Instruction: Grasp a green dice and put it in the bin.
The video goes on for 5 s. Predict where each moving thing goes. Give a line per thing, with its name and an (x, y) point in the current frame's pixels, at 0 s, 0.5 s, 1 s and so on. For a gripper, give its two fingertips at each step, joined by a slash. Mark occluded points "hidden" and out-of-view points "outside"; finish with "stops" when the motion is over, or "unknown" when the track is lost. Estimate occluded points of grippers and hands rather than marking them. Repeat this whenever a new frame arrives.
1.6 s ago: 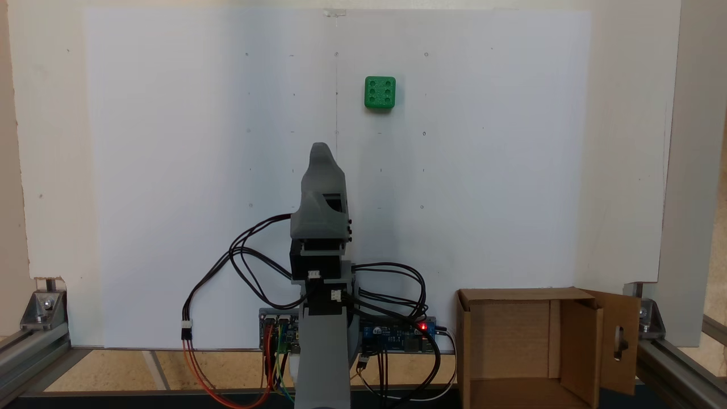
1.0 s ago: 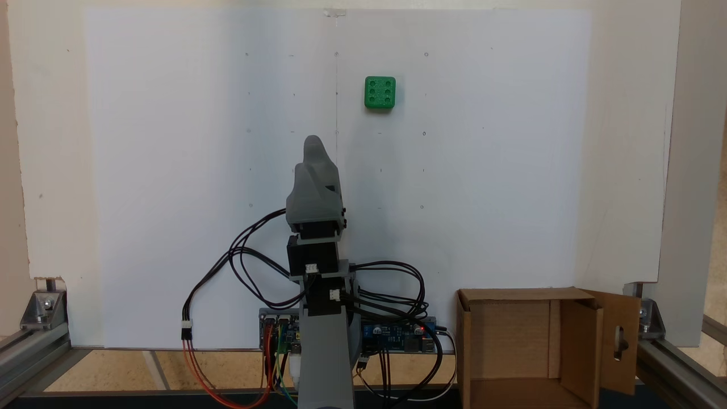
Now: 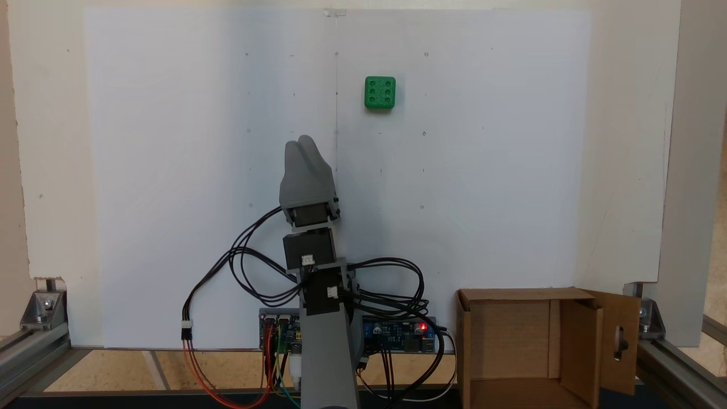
gripper: (287, 144)/(297, 139) (279, 88)/(289, 107) (335, 56)/(332, 108) (348, 66)/(350, 123) (370, 48)/(371, 103) (385, 52)/(383, 104) (379, 56)/(379, 106) (386, 56)/(378, 105) (389, 40)/(381, 90) (385, 43)/(380, 93) (383, 49)/(379, 97)

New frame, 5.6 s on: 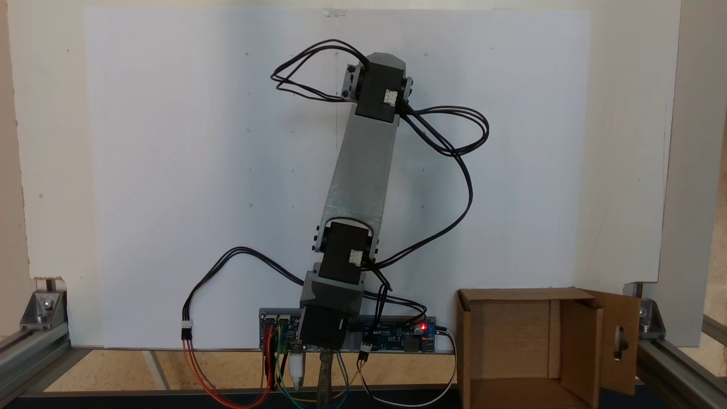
green dice: hidden hidden hidden hidden hidden hidden (552, 324) (550, 336) (510, 362) stops
gripper: (383, 49)/(379, 96) (383, 51)/(379, 94) (386, 49)/(382, 93) (386, 71)/(384, 94) (369, 78)/(368, 104) (467, 120)/(453, 142) (605, 338)/(574, 335) (591, 350)/(564, 348) (662, 358)/(596, 348) (520, 83)/(478, 126) (354, 74)/(352, 111)

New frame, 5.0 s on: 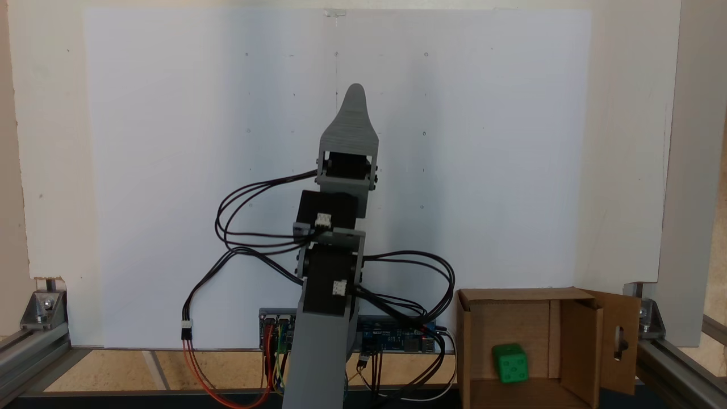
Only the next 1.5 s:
gripper: (354, 74)/(352, 111) (353, 98)/(352, 116) (349, 127)/(351, 127) (337, 172)/(342, 151)

